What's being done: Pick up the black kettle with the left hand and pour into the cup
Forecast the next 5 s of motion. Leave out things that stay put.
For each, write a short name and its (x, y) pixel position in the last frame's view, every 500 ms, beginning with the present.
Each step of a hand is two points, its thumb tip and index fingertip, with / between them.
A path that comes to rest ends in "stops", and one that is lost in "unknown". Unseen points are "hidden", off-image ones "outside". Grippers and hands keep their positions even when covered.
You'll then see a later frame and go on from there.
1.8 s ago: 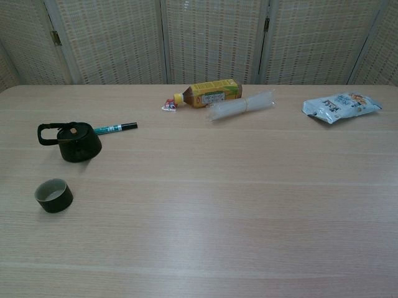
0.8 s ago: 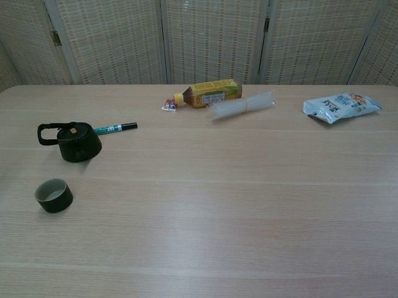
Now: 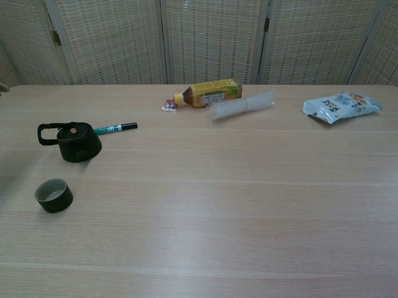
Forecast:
left robot hand: (0, 123)/(9, 90) (1, 135)/(23, 104) (32, 148)/(42, 119) (41, 154)/(49, 130) (44, 144)/(53, 119) (50, 146)/(61, 120) (53, 157)/(65, 134) (53, 165)/(63, 143) (56, 170)/(62, 148) (54, 176)/(56, 158) (54, 180)/(53, 165)

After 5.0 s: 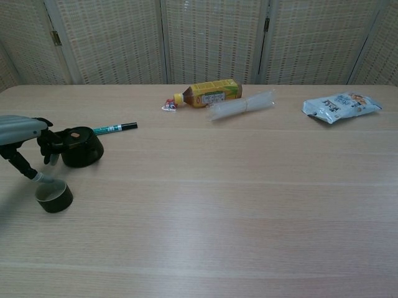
black kettle: (78, 147) (78, 147) (76, 149) (73, 153) (76, 154) (75, 155) (73, 156) (71, 156) (65, 153) (69, 147) (52, 143)
left robot hand: (54, 180)/(53, 165) (60, 176)/(52, 166) (65, 174)/(48, 167) (68, 175)/(42, 166) (85, 165)/(55, 150) (90, 150)/(62, 138) (86, 131)/(57, 135) (80, 133)/(56, 136) (78, 133)/(56, 135) (81, 125)/(60, 126) (64, 122)/(40, 123)

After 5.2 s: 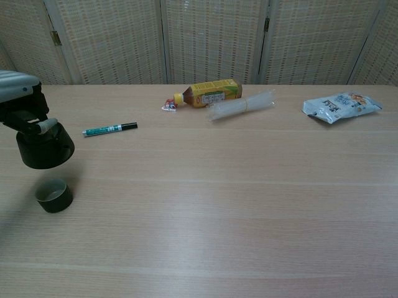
black kettle: (45, 142) (18, 149) (12, 159) (9, 161) (9, 165) (9, 162) (10, 158) (11, 157) (17, 161) (29, 148) (65, 140)
left robot hand: (57, 120)/(32, 122) (29, 127)/(4, 129) (23, 142)/(0, 139) (22, 148)/(0, 144) (23, 155)/(0, 151) (26, 153)/(3, 149) (27, 150)/(3, 146) (27, 149)/(4, 144) (30, 148)/(6, 146) (33, 119)/(9, 120) (65, 105)/(43, 112)

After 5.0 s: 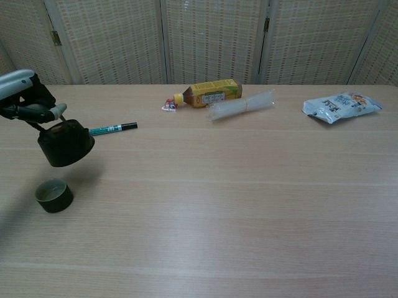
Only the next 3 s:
black kettle: (65, 140) (82, 148) (87, 151) (83, 153) stops
left robot hand: (65, 105)/(43, 112) (96, 115)/(67, 118) (104, 121)/(75, 125) (109, 127)/(79, 131) (104, 122)/(79, 134) (87, 108)/(78, 104) outside

